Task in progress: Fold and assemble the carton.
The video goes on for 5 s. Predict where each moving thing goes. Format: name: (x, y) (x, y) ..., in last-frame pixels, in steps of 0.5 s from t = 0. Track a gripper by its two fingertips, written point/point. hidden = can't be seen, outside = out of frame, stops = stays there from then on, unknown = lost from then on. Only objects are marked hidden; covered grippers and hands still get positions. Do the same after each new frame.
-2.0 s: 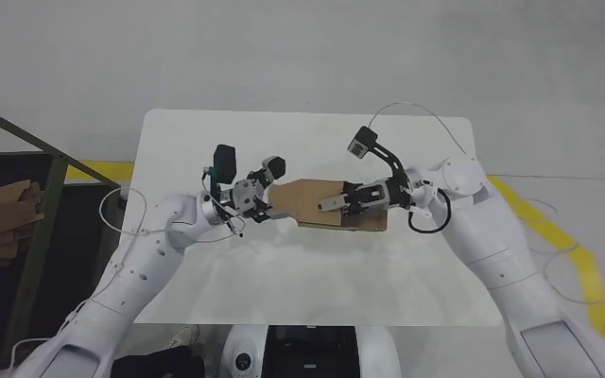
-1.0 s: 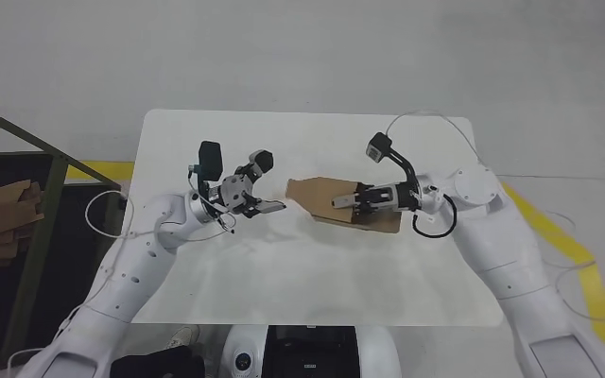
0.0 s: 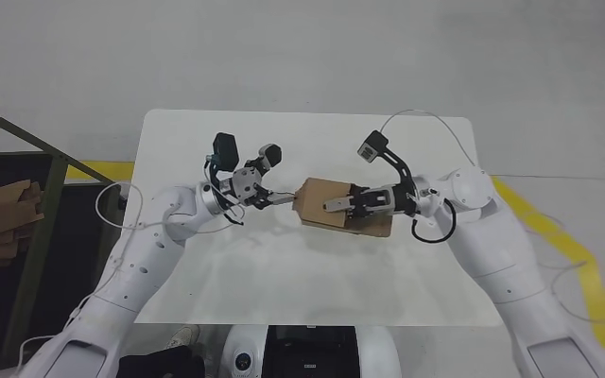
brown cardboard carton: (341, 208) (341, 207) (340, 207) (341, 207) (342, 206) (344, 207) (347, 208) (341, 227) (327, 239) (320, 238) (318, 236)
robot's left gripper: (279, 148)/(295, 200) (286, 152)/(299, 205) (291, 153)/(303, 207) (294, 153)/(305, 206) (297, 152)/(307, 205) (300, 151)/(309, 205) (280, 143)/(294, 194) (272, 157)/(286, 216) (267, 187)/(272, 249) (253, 196)/(256, 258) (254, 198)/(256, 260)
robot's right gripper: (323, 206)/(323, 207) (321, 205)/(321, 205) (321, 204)/(320, 205) (322, 204)/(321, 204) (322, 204)/(322, 204) (323, 204)/(323, 204) (328, 204)/(328, 204) (318, 228)/(318, 228) (303, 240)/(303, 240) (297, 238)/(297, 238) (298, 223)/(305, 237)

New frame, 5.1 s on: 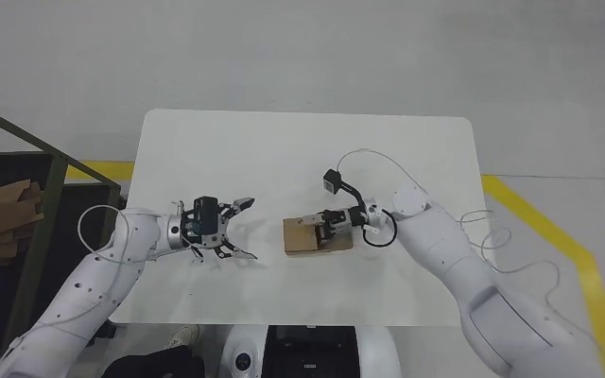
robot's left gripper: (253, 198)/(256, 261) (260, 202)/(263, 262) (281, 200)/(289, 256) (286, 209)/(293, 266) (282, 212)/(292, 267) (287, 208)/(295, 262) (290, 211)/(296, 260) stops
robot's right gripper: (302, 220)/(308, 235) (333, 212)/(332, 222) (346, 233)/(347, 231) (345, 233)/(346, 231) (348, 242)/(347, 239) (346, 241)/(345, 238) (347, 242)/(345, 240) (341, 256)/(341, 253) (335, 265)/(335, 265) (329, 269)/(329, 269) (328, 252)/(329, 252)

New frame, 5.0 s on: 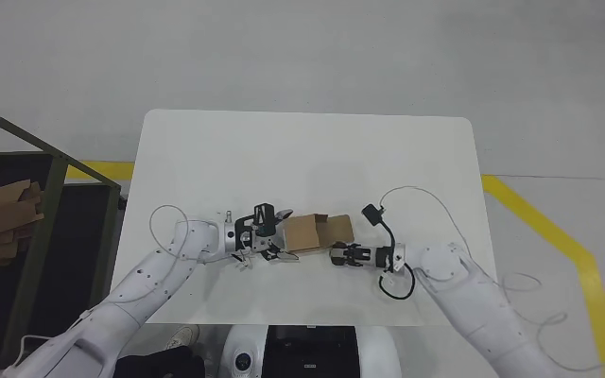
robot's right gripper: (328, 252)/(329, 252) (334, 236)/(334, 236) (336, 229)/(336, 229) (327, 229)/(327, 229) (315, 234)/(315, 234) (306, 236)/(306, 236) (317, 234)/(317, 234) (338, 224)/(338, 224) (325, 224)/(325, 224) (312, 232)/(312, 232) (302, 231)/(302, 231)

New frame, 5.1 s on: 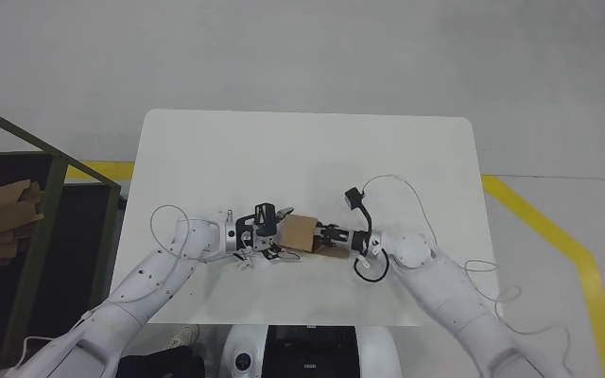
robot's right gripper: (304, 229)/(304, 229) (326, 225)/(326, 225) (339, 242)/(340, 243) (324, 234)/(324, 234) (311, 230)/(312, 230) (304, 232)/(304, 232) (317, 227)/(317, 227) (340, 233)/(343, 233) (340, 245)/(360, 245) (340, 240)/(354, 241) (340, 237)/(346, 241)

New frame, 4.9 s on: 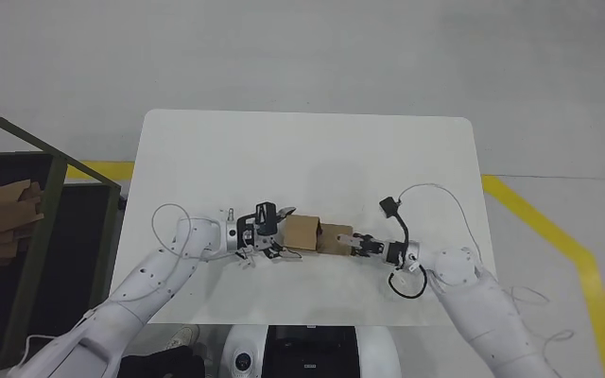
brown cardboard carton: (317, 235) (313, 236) (313, 238) (313, 238) (312, 238) (313, 238) (313, 238) (313, 238) (312, 238) (307, 233) (305, 233)
robot's left gripper: (295, 209)/(300, 258) (295, 209)/(299, 258) (294, 209)/(299, 259) (291, 206)/(297, 255) (281, 204)/(288, 254) (283, 205)/(289, 255) (283, 203)/(290, 253) (283, 203)/(290, 253) (284, 204)/(291, 254) stops
robot's right gripper: (340, 238)/(347, 242) (342, 232)/(344, 235) (341, 236)/(346, 240) (342, 240)/(348, 244) (340, 248)/(350, 249) (333, 258)/(348, 260) (334, 255)/(347, 258) (335, 253)/(347, 256) (334, 252)/(341, 253) (336, 242)/(337, 242) (327, 234)/(327, 234)

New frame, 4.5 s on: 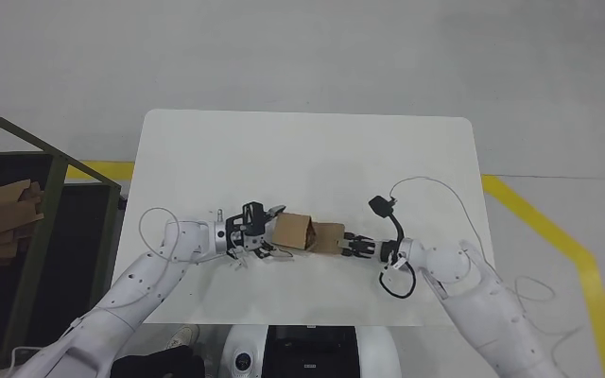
brown cardboard carton: (307, 233) (305, 233) (302, 233) (299, 233) (296, 233) (295, 233) stops
robot's right gripper: (336, 242)/(337, 242) (327, 234)/(327, 234) (315, 231)/(324, 234) (314, 232)/(319, 235) (314, 228)/(315, 233) (314, 228)/(314, 232) (312, 232)/(313, 235) (312, 235)/(314, 237) (309, 235)/(312, 238) (308, 235)/(312, 238) (304, 234)/(309, 236)

